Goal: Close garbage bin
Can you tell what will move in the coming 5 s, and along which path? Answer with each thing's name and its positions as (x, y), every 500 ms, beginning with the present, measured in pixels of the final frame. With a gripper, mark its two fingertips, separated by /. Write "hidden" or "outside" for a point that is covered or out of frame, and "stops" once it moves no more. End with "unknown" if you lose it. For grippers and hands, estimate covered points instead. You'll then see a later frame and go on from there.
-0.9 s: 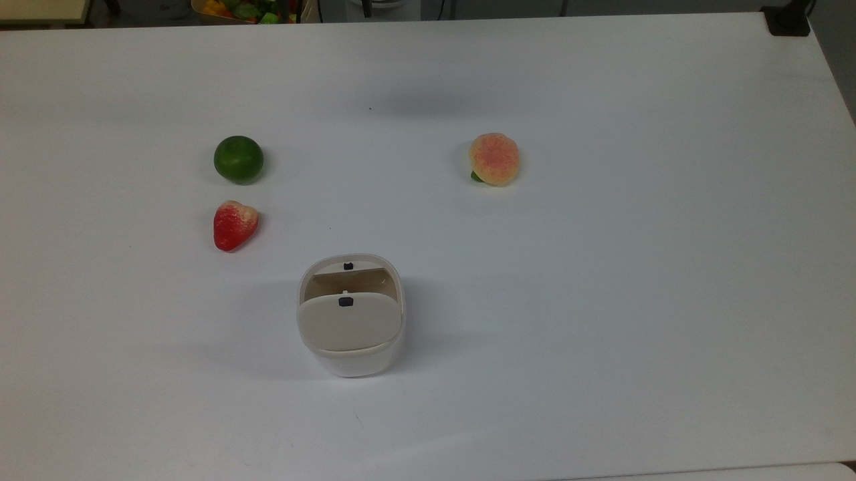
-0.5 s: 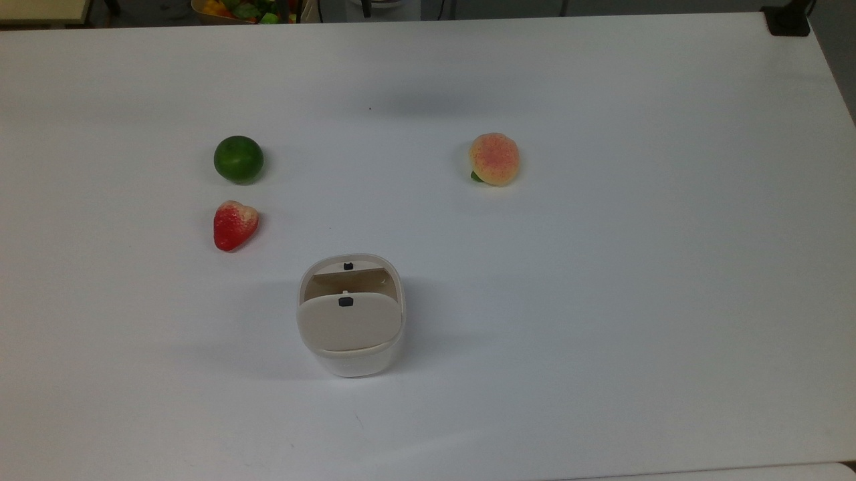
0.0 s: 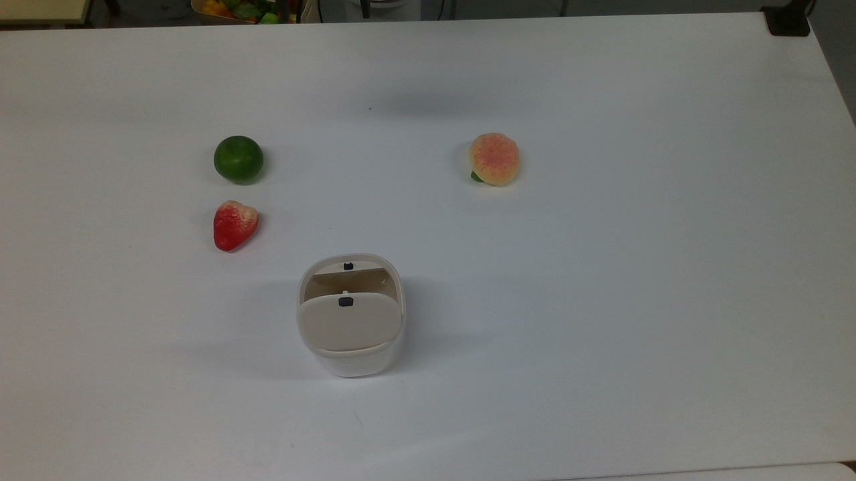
white garbage bin lid: (350, 322) (350, 322) (350, 322) (350, 322) (350, 322) (350, 322) (350, 322) (350, 322) (350, 321) (349, 312) (349, 304)
gripper: (290, 19)/(363, 16) (303, 26)/(352, 22) (324, 35)/(332, 35) (320, 66)/(321, 66) (294, 124)/(295, 124) (284, 198)/(284, 198) (309, 265)/(309, 265) (343, 300)/(344, 300) (349, 311)/(349, 311) (352, 309)/(353, 309) (359, 278)/(360, 278)

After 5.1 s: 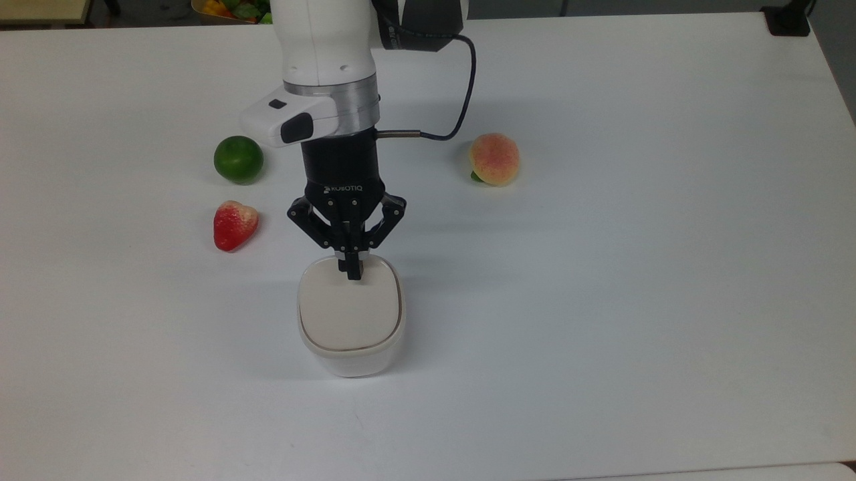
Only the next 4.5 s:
gripper: (356, 277)/(357, 277) (353, 276)/(354, 276) (352, 275)/(352, 275) (352, 274)/(353, 274) (341, 269)/(342, 269) (318, 206)/(345, 206) (299, 121)/(372, 119) (300, 15)/(374, 14) outside (287, 23)/(364, 21)

